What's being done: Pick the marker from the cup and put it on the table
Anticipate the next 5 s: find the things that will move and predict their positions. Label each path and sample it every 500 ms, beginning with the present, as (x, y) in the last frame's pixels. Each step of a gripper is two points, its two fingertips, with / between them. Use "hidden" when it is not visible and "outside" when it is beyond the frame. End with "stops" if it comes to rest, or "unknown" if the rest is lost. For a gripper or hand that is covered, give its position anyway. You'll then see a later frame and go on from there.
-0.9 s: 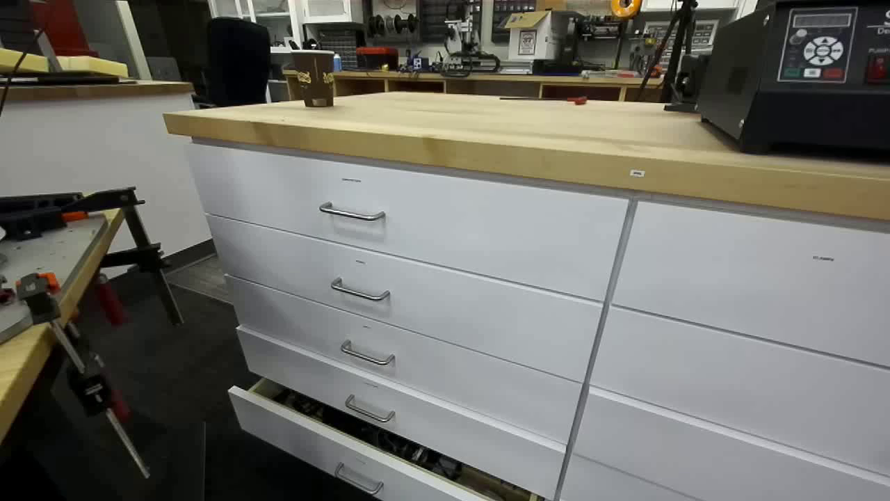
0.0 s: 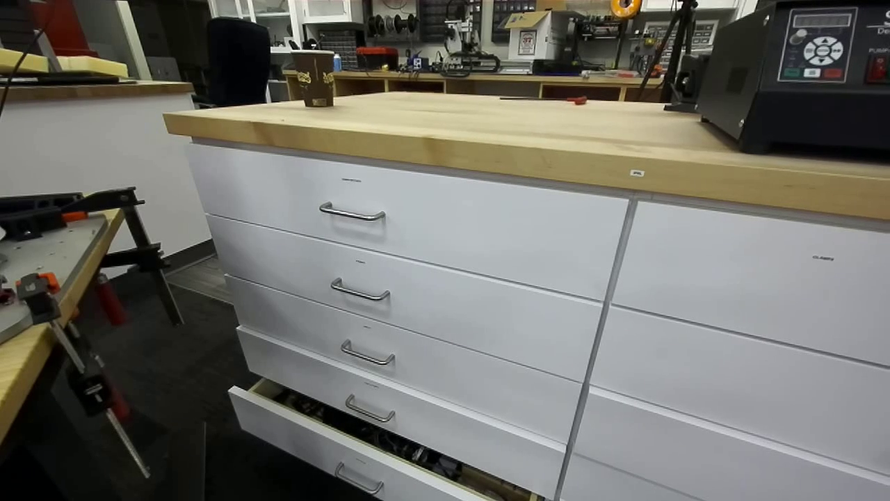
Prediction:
black robot gripper: outside outside outside outside (225, 10)/(259, 0) (248, 18)/(282, 2) (269, 26)/(306, 16) (281, 30)/(314, 27) (286, 37)/(314, 34) (288, 39)/(314, 37) (290, 44)/(313, 42)

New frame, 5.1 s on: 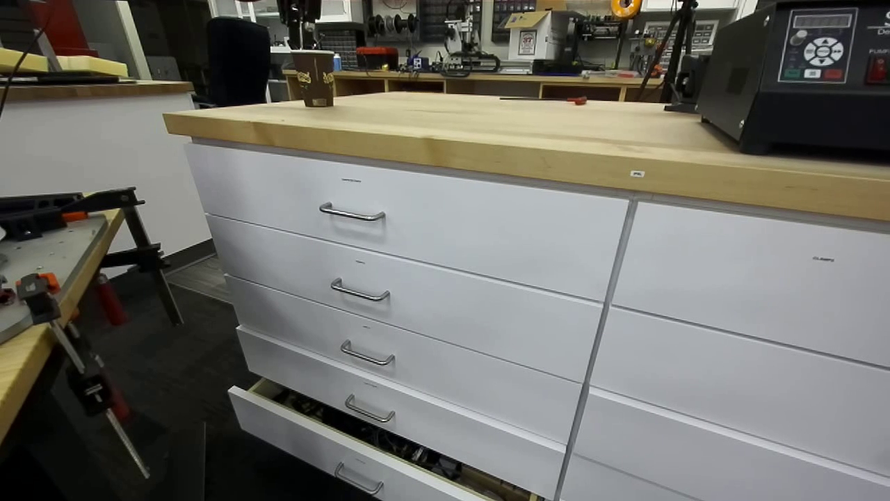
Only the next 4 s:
marker: (307, 71) (307, 71) (307, 71) (307, 70) (305, 56) (306, 35) (321, 14) (363, 16) (405, 18)
black robot gripper: (291, 45)/(313, 43) (293, 47)/(306, 46) (292, 46)/(300, 45) (292, 43)/(300, 42) (290, 32)/(298, 31) (290, 14)/(299, 12) outside outside outside

